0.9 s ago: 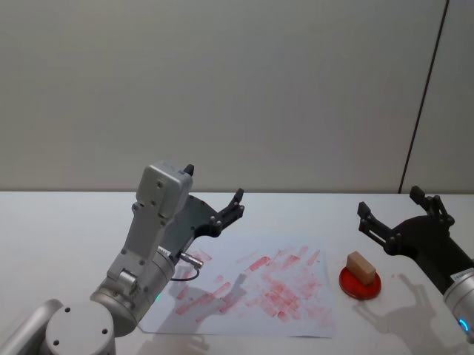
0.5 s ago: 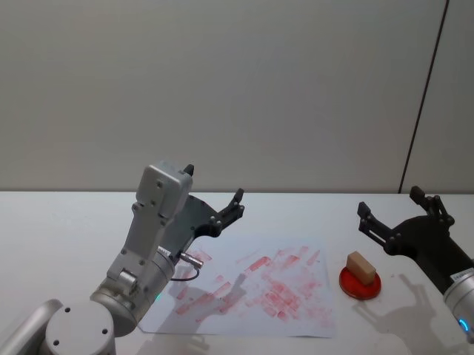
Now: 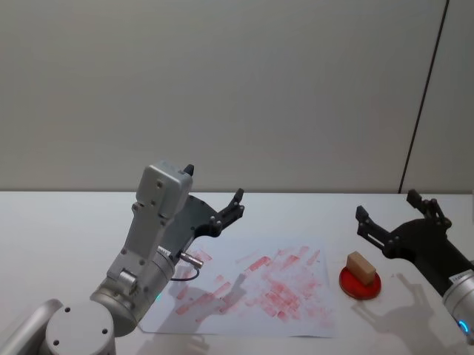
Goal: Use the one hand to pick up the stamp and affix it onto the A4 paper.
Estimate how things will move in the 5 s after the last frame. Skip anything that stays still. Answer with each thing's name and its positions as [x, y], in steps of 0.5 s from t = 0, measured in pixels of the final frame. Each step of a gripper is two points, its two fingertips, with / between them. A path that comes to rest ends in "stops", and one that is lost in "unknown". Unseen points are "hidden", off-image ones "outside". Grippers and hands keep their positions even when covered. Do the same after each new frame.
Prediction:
wooden stamp block: [361, 268] [361, 268] [361, 268] [361, 268] [361, 267] [357, 259] [332, 254] [314, 272] [310, 285] [310, 295] [316, 271]
robot's right gripper: [362, 212]/[409, 196] [358, 238]/[402, 219] [355, 259]/[395, 239] [350, 272]/[383, 256] [354, 269]/[371, 261] [354, 258]/[363, 254] [329, 251]/[338, 246] [310, 271]/[318, 266] [306, 290]/[314, 285] [306, 296]/[314, 291] [306, 282]/[314, 276]

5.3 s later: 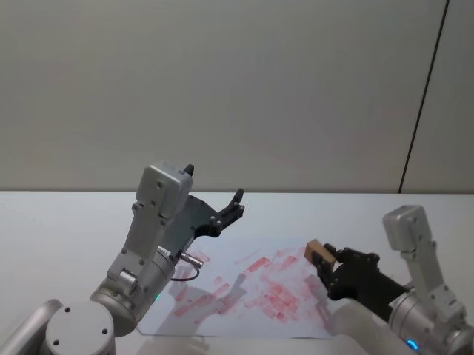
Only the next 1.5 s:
wooden stamp block: [320, 257] [339, 254] [350, 268] [355, 269]
robot's right gripper: [316, 257]/[325, 252] [336, 254]/[345, 249] [346, 267]/[354, 262] [350, 273]/[360, 267]

